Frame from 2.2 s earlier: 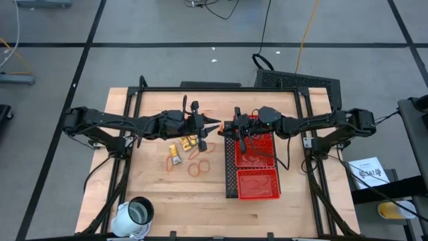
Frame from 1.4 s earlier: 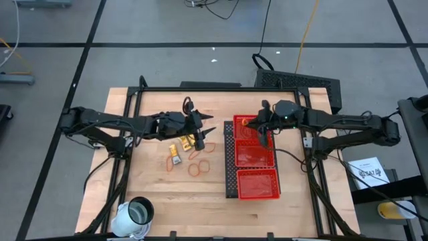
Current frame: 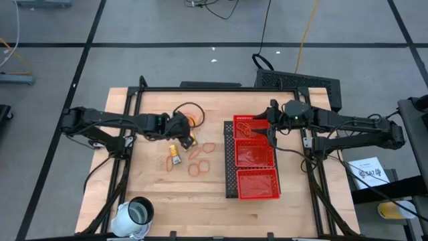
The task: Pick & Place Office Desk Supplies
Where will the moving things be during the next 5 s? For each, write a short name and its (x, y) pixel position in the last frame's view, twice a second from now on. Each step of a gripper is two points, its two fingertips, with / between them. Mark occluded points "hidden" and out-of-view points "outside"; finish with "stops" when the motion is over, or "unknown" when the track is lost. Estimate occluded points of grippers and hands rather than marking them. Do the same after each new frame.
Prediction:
yellow glue tube: hidden hidden hidden hidden hidden (193, 123) (209, 126) (222, 128) (221, 129) (220, 128) (231, 139)
robot's left gripper: (182, 126)/(188, 132) (181, 127)/(189, 134) (180, 130)/(187, 137) (179, 129)/(186, 135) (180, 131)/(184, 134) (193, 121)/(195, 124) (216, 124)/(217, 127) (221, 128)/(222, 131) (220, 128)/(220, 131) stops
robot's right gripper: (252, 130)/(253, 119) (252, 131)/(253, 121) (252, 130)/(253, 119) (252, 130)/(253, 119) (251, 129)/(252, 119) (248, 124)/(249, 114) (236, 127)/(235, 116) (225, 133)/(224, 121) (223, 132)/(222, 122) stops

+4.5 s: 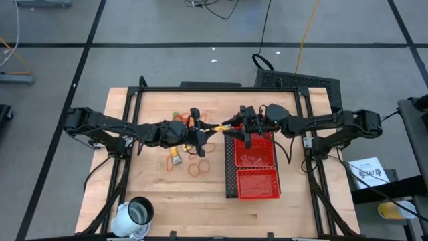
yellow glue tube: (220, 128) (231, 139) (241, 150) (252, 161) (256, 172) (259, 182) stops
robot's left gripper: (219, 126)/(219, 129) (218, 126)/(219, 130) (212, 122)/(216, 135) (205, 114)/(210, 125) (206, 114)/(210, 122) (206, 115)/(210, 123) (206, 117)/(210, 125) (194, 122)/(198, 128) (179, 118)/(185, 121) (172, 118)/(179, 120) (169, 120)/(175, 121)
robot's right gripper: (223, 131)/(222, 124) (223, 129)/(222, 126) (231, 134)/(229, 129) (258, 164)/(256, 159) (267, 181)/(264, 176) (268, 182)/(264, 174) (274, 176)/(270, 163) (279, 149)/(280, 136) (276, 146)/(277, 135) stops

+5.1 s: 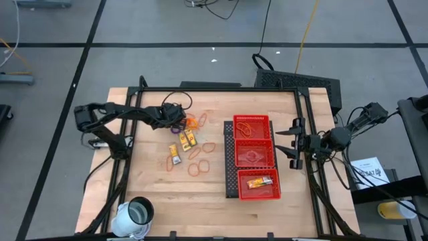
red coil hair tie: hidden hidden hidden (197, 116) (210, 122) (219, 127) (223, 128) (224, 128) (227, 128) (241, 135) (256, 146)
robot's left gripper: (168, 120)/(175, 121) (173, 121)/(176, 122) (179, 112)/(180, 112) (200, 114)/(201, 114) (209, 117)/(209, 118) (225, 124)/(225, 125) (225, 121)/(225, 123) (225, 122)/(225, 123) (225, 122)/(226, 126) (213, 116)/(218, 130) (209, 110)/(216, 123)
robot's right gripper: (275, 146)/(276, 134) (274, 146)/(275, 135) (274, 146)/(275, 134) (268, 134)/(270, 123) (246, 133)/(248, 122) (229, 138)/(230, 128) (225, 139)/(225, 130) (225, 133)/(225, 130) (225, 132)/(225, 131) (242, 135)/(242, 135) (260, 149)/(260, 148)

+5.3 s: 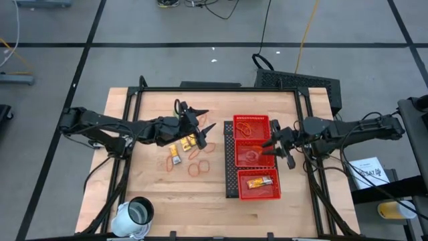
red coil hair tie: (257, 150) (251, 159) stops
orange rubber band: (170, 163) (170, 163) (170, 163) (170, 163) (170, 163) (170, 163) (168, 163) (168, 163) (177, 153) (200, 138) (220, 133)
robot's left gripper: (209, 110)/(216, 123) (209, 110)/(216, 123) (196, 114)/(204, 124) (166, 148)/(175, 155) (157, 153)/(167, 158) (161, 157)/(171, 161) (162, 159)/(168, 161) (167, 160)/(168, 160) (177, 146)/(177, 147) (202, 130)/(202, 130) (219, 127)/(219, 127)
robot's right gripper: (261, 153)/(260, 148) (261, 156)/(257, 146) (261, 156)/(257, 146) (261, 156)/(257, 146) (261, 156)/(257, 146) (261, 156)/(257, 146) (261, 156)/(257, 146) (261, 156)/(257, 146) (261, 156)/(257, 146) (257, 149)/(255, 138) (240, 144)/(239, 133)

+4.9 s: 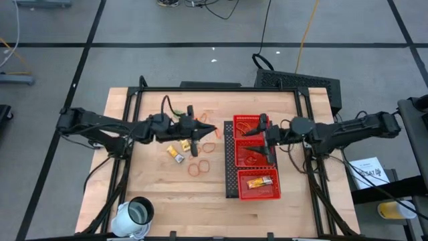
orange rubber band: (217, 133) (231, 133) (236, 131) (236, 129) (241, 125) (250, 121) (248, 127) stops
robot's left gripper: (217, 127)/(217, 128) (232, 129)/(232, 129) (238, 129)/(238, 130) (237, 128)/(237, 129) (233, 119)/(235, 130) (221, 114)/(224, 128) (215, 111)/(221, 122) (208, 112)/(214, 123) (186, 114)/(195, 122) (170, 118)/(180, 120) (170, 112)/(180, 113)
robot's right gripper: (244, 147)/(242, 136) (232, 134)/(231, 124) (230, 135)/(230, 128) (230, 132)/(230, 132) (233, 132)/(233, 132) (246, 123)/(246, 123) (249, 126)/(249, 124) (253, 127)/(254, 118) (261, 127)/(261, 118) stops

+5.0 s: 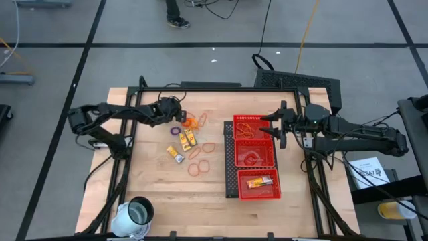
green coil hair tie: hidden hidden hidden hidden hidden hidden hidden hidden (205, 125) (223, 126) (233, 126)
robot's left gripper: (170, 112)/(180, 113) (171, 116)/(180, 117) (176, 115)/(180, 117) (167, 120)/(176, 125) (169, 121)/(176, 124) (173, 123)/(174, 123) (179, 115)/(179, 115) (198, 116)/(198, 116) (208, 122)/(209, 122) (229, 122)/(229, 122) (239, 122)/(239, 122)
robot's right gripper: (260, 128)/(260, 119) (260, 128)/(260, 119) (260, 128)/(260, 119) (260, 128)/(260, 119) (259, 128)/(260, 120) (259, 128)/(260, 120) (259, 127)/(260, 119) (252, 126)/(252, 118) (243, 130)/(242, 121) (234, 140)/(232, 131) (232, 141)/(230, 132)

